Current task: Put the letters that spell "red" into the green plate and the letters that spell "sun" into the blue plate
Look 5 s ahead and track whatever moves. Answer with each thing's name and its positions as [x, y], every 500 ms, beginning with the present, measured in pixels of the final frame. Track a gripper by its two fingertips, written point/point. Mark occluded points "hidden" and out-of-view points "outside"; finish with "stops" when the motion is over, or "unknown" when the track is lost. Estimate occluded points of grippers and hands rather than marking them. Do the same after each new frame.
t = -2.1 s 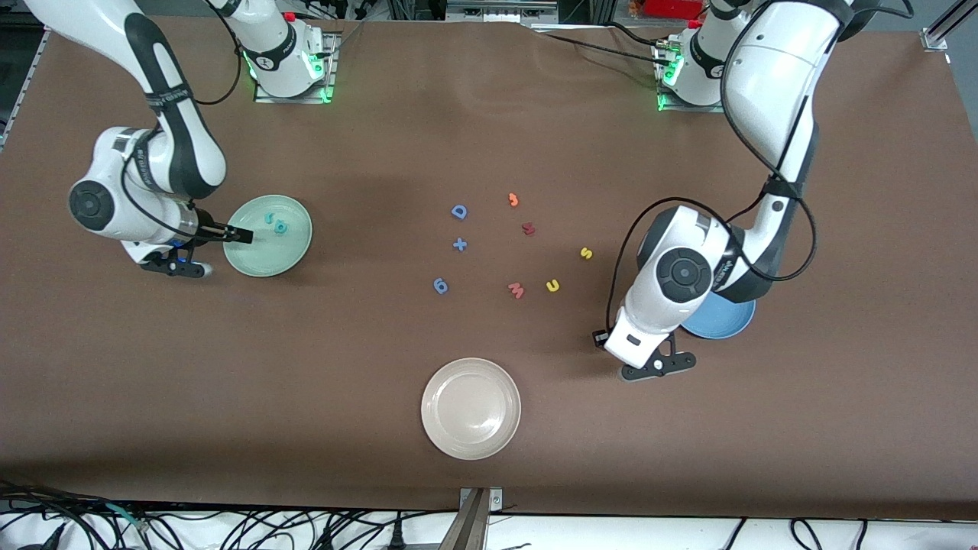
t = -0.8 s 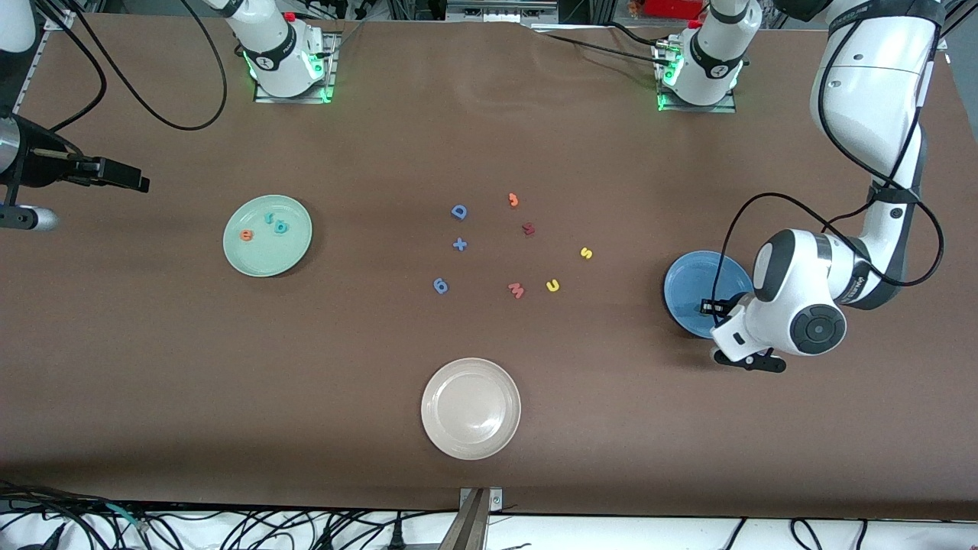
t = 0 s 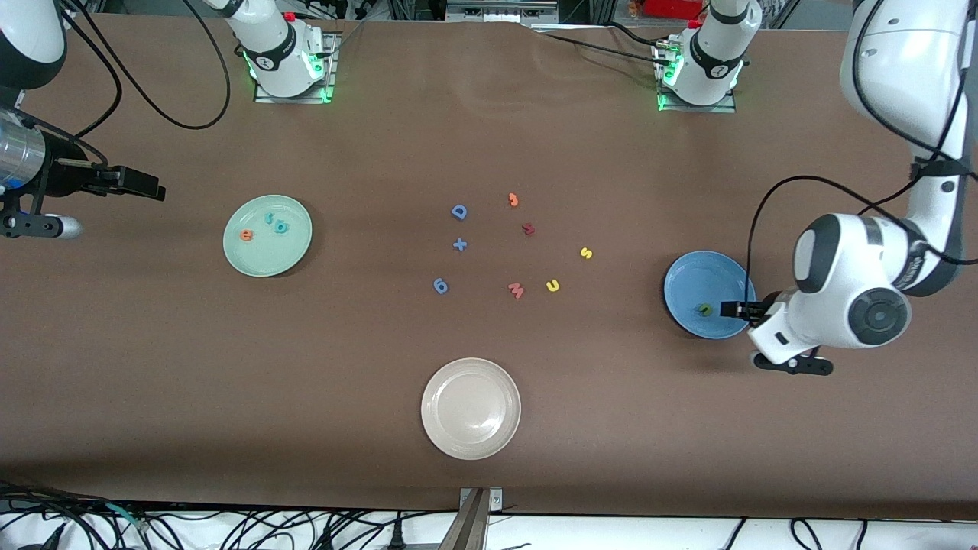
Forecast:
robot's left gripper: [726, 309]/[771, 313] [738, 302]/[785, 303] [693, 284]/[736, 277] [646, 267]/[684, 252] [585, 275]/[615, 254] [552, 292]/[583, 272] [540, 294]/[571, 274] [536, 291]/[567, 271] [537, 287]/[562, 271] [544, 284]/[553, 279] [545, 285]/[554, 279]
robot's right gripper: [109, 191]/[161, 195] [116, 191]/[169, 194] [121, 192]/[174, 194] [120, 203]/[172, 206] [115, 207]/[167, 211] [111, 207]/[163, 212] [112, 204]/[164, 208] [102, 202]/[153, 208] [98, 202]/[149, 209] [94, 205]/[145, 213] [92, 206]/[143, 214]

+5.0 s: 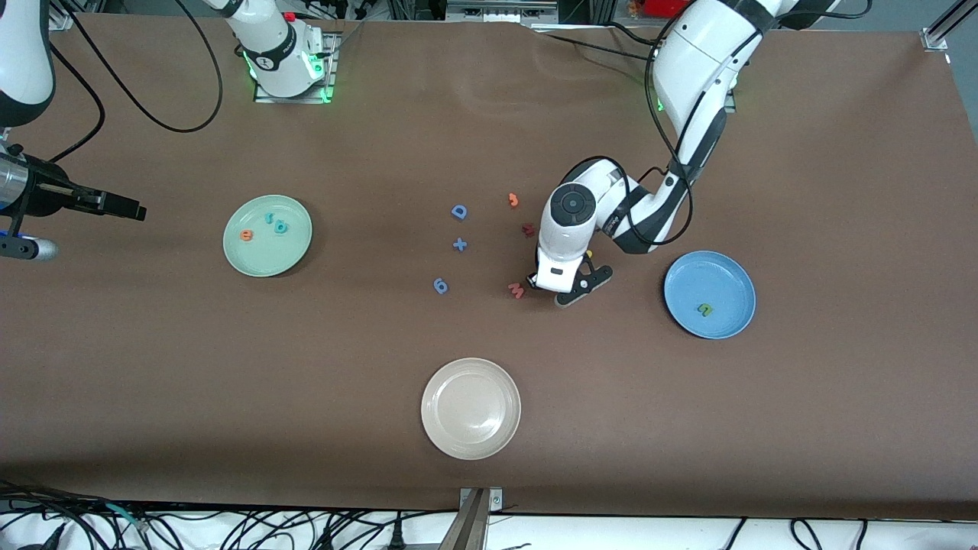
robot's left gripper: [545, 285]/[554, 279] [560, 295]/[569, 289] [611, 306]/[621, 299] [671, 310]/[680, 304] [710, 301]/[724, 294] [692, 298]/[730, 281] [643, 284]/[679, 261] [602, 274]/[632, 249] [587, 269]/[614, 244] [579, 268]/[605, 243] [575, 265]/[600, 241]

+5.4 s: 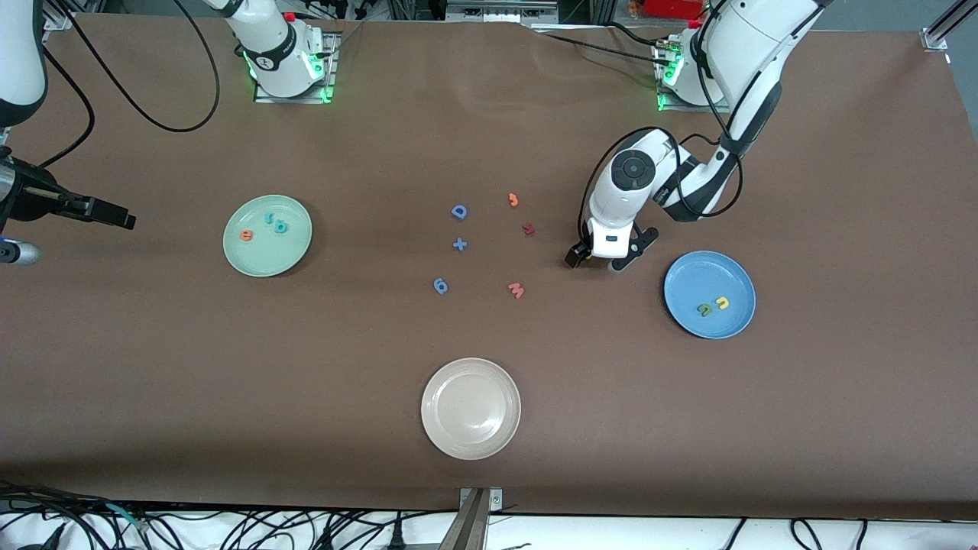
robot's left gripper: [572, 262]/[598, 240] [575, 258]/[590, 245] [579, 256]/[586, 250] [590, 268]/[597, 262] [627, 283]/[634, 276] [699, 295]/[706, 287] [704, 299]/[720, 280] [722, 300]/[755, 277] [764, 279]/[805, 267] [792, 255]/[843, 245] [794, 239]/[850, 230]

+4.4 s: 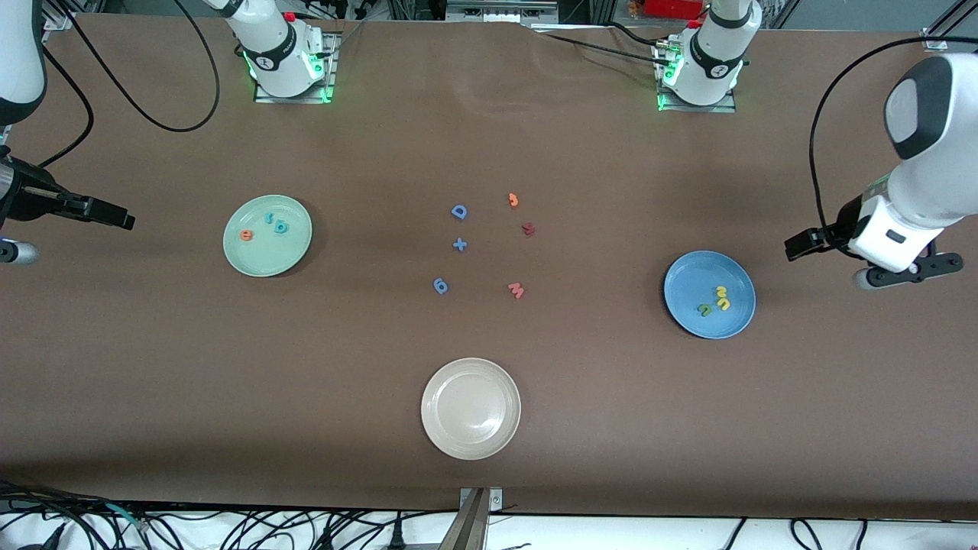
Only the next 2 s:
robot's left gripper: [789, 255]/[839, 245] [794, 241]/[850, 232] [800, 228]/[858, 222] [805, 225]/[865, 223] [808, 221]/[866, 222]

